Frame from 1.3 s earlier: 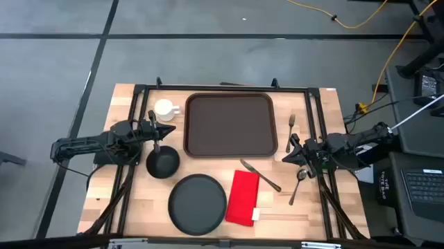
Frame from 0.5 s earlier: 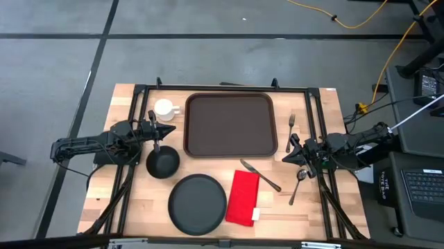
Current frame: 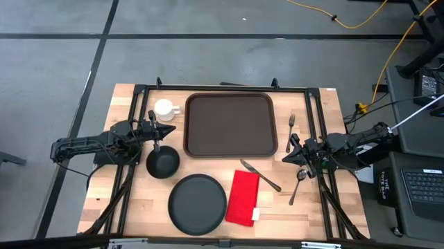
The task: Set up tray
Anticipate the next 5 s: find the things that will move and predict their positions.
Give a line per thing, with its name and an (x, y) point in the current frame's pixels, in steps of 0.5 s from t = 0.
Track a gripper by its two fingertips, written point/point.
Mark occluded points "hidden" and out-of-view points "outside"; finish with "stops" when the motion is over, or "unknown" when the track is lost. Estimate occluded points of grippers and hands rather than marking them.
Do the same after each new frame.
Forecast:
robot's right gripper: (283, 161)/(283, 160) (283, 161)/(283, 160) (283, 161)/(283, 160) (283, 161)/(283, 160) (283, 161)/(283, 160) (283, 161)/(283, 160) (282, 155)/(282, 155) (282, 155)/(282, 155) (282, 156)/(282, 155) (281, 140)/(281, 140) (286, 132)/(286, 132)

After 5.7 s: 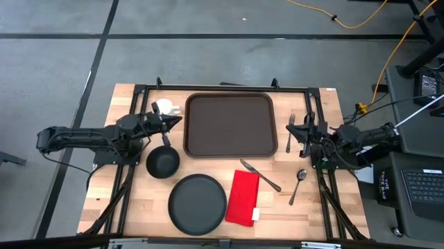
robot's left gripper: (183, 118)/(183, 118) (189, 116)/(189, 116) (189, 109)/(189, 111) (189, 108)/(192, 114) (182, 100)/(187, 108) (170, 107)/(175, 113) (166, 109)/(170, 116) (165, 107)/(169, 114) (166, 111)/(170, 117) stops
robot's right gripper: (287, 127)/(287, 127) (272, 130)/(273, 130) (269, 124)/(269, 123) stops

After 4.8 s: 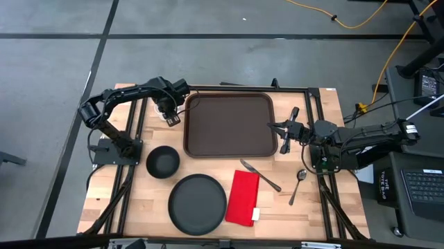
white mug: (165, 109) (166, 110) (166, 108) (166, 106) (189, 108) (200, 100) (201, 102) (202, 101) stops
robot's left gripper: (167, 113)/(169, 116) (167, 114)/(168, 114) (168, 112)/(168, 112) (167, 110)/(167, 110) (185, 113)/(185, 113) (197, 104)/(197, 104) stops

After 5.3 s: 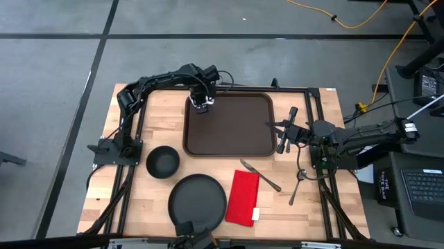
robot's left gripper: (201, 104)/(201, 104) (201, 103)/(202, 106) (203, 94)/(204, 98) (196, 91)/(198, 95) (197, 99)/(198, 102) (192, 118)/(193, 120) (187, 148)/(187, 148) (182, 158)/(182, 159) (181, 159)/(182, 160) (180, 164)/(184, 167) (182, 171)/(187, 176)
robot's right gripper: (265, 123)/(266, 123) (265, 123)/(266, 123) (265, 123)/(266, 123) (265, 124)/(265, 124) (265, 125)/(265, 124) (265, 125)/(265, 124) (264, 127)/(265, 126) (264, 129)/(264, 128) (264, 131)/(264, 130) stops

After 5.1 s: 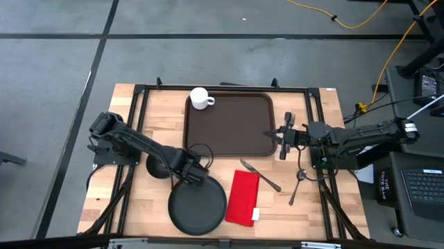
black plate: (197, 205) (197, 205) (197, 206) (197, 209) (197, 209) (197, 209) (197, 209) (199, 210) (203, 211) (206, 206) (205, 193)
robot's left gripper: (185, 173)/(190, 177) (191, 168)/(195, 173) (196, 169)/(198, 174) (196, 170)/(198, 176) (198, 171)/(200, 176) (200, 176)/(202, 182) (200, 177)/(201, 182) (201, 180)/(201, 180) (198, 182)/(198, 182) (199, 175)/(199, 175) (199, 163)/(199, 163)

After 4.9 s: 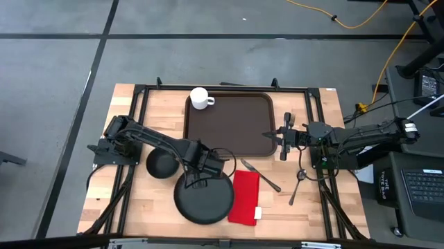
black plate: (204, 196) (208, 180) (213, 163) (217, 147) (215, 143) (209, 140) (208, 134) (208, 131) (208, 129) (210, 130) (212, 131)
robot's left gripper: (199, 166)/(199, 166) (200, 152)/(200, 152) (202, 130)/(202, 131) (203, 123)/(203, 123) (200, 123)/(200, 123) (192, 122)/(192, 122) (192, 117)/(192, 117) (190, 113)/(190, 113) (191, 113)/(192, 113) (191, 112)/(192, 113) (189, 109)/(192, 112)

